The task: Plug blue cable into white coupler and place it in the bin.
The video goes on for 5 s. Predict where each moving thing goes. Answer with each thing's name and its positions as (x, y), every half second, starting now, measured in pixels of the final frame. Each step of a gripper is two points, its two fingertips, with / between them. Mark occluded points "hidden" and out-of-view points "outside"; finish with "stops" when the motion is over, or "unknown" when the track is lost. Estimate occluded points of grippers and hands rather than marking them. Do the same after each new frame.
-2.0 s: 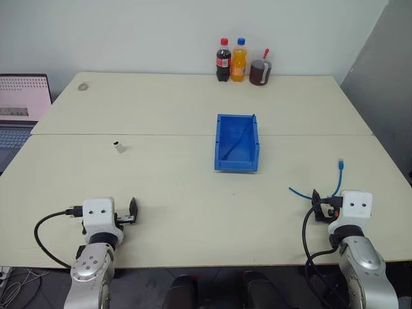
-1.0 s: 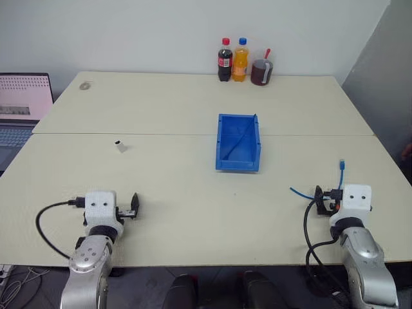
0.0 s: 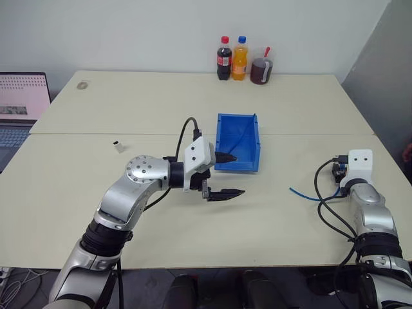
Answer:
blue network cable: (327, 196) (308, 197) (285, 199) (258, 207) (241, 210) (234, 211) (234, 211) (234, 211) (234, 210) (242, 205) (275, 189)
small white coupler: (119, 147) (117, 148) (115, 148) (116, 147) (111, 149) (110, 149) (111, 148) (112, 148) (114, 147) (117, 146) (113, 147)
left gripper: (237, 158)/(245, 191) (215, 176)/(227, 206) (187, 196)/(204, 225) (163, 222)/(186, 248) (153, 226)/(179, 249) (154, 224)/(176, 247) (169, 217)/(181, 239) (183, 211)/(186, 231) (189, 209)/(189, 222) (193, 211)/(194, 215) (211, 216)/(213, 219)
right gripper: (335, 164)/(351, 164) (298, 172)/(305, 171) (247, 183)/(249, 180) (206, 205)/(205, 200) (193, 215)/(192, 210) (195, 221)/(193, 209) (212, 220)/(213, 202) (229, 219)/(233, 196) (235, 218)/(242, 193) (234, 216)/(240, 194) (228, 210)/(231, 199)

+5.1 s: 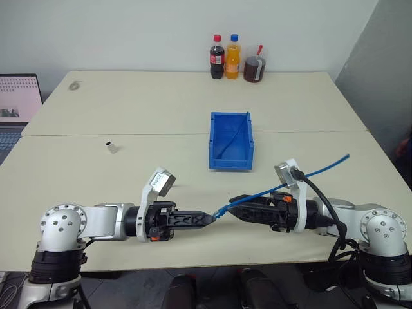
blue network cable: (282, 186) (285, 185) (279, 190) (282, 188) (282, 185) (281, 182) (279, 173) (276, 159) (275, 148) (281, 145) (285, 145)
small white coupler: (112, 147) (112, 147) (112, 147) (112, 147) (112, 147) (112, 147) (112, 147) (115, 145) (119, 142) hidden hidden
left gripper: (215, 218)/(216, 220) (218, 221)/(219, 223) (220, 223)/(221, 225) (220, 220)/(221, 222) (220, 221)/(222, 224) (220, 222)/(222, 226) (182, 201)/(195, 213) (129, 167)/(154, 175) (100, 150)/(129, 149) (108, 142)/(133, 140) (113, 141)/(122, 140)
right gripper: (227, 209)/(229, 200) (220, 209)/(220, 203) (223, 209)/(224, 207) (223, 210)/(223, 207) (223, 210)/(223, 207) (222, 211)/(222, 208) (220, 200)/(220, 197) (216, 181)/(217, 178) (215, 168)/(216, 166) (221, 160)/(222, 158) (225, 158)/(225, 156)

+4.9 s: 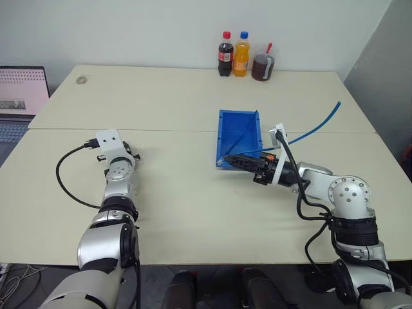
blue network cable: (284, 145) (281, 153) (276, 163) (272, 172) (271, 172) (265, 171) (256, 170) (248, 169) (243, 176) (244, 176) (274, 126)
small white coupler: hidden hidden (226, 202) (226, 202) (227, 202) (227, 201) (227, 201) (229, 201) (223, 203) (224, 204) (223, 164)
left gripper: (113, 141)/(125, 140) (154, 162)/(161, 165) (204, 187)/(210, 196) (225, 196)/(229, 207) (225, 196)/(230, 207) (224, 196)/(229, 207) (225, 196)/(230, 207) (225, 197)/(230, 207) (221, 198)/(227, 208) (221, 197)/(228, 211) (210, 167)/(225, 195)
right gripper: (223, 158)/(224, 156) (225, 173)/(226, 170) (226, 191)/(227, 187) (228, 203)/(228, 197) (228, 200)/(229, 194) (228, 197)/(229, 192) (227, 198)/(228, 192) (227, 198)/(228, 193) (222, 200)/(223, 195) (221, 200)/(222, 195) (227, 156)/(227, 153)

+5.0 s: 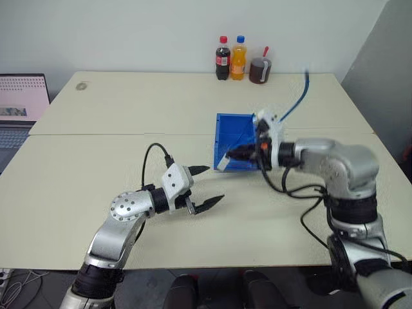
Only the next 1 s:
blue network cable: (274, 126) (270, 105) (259, 110)
small white coupler: (223, 164) (239, 145) (240, 149)
left gripper: (210, 167)/(225, 195) (191, 164)/(216, 178) (177, 156)/(204, 165)
right gripper: (227, 156)/(227, 153) (236, 131)/(238, 129) (233, 125)/(247, 113)

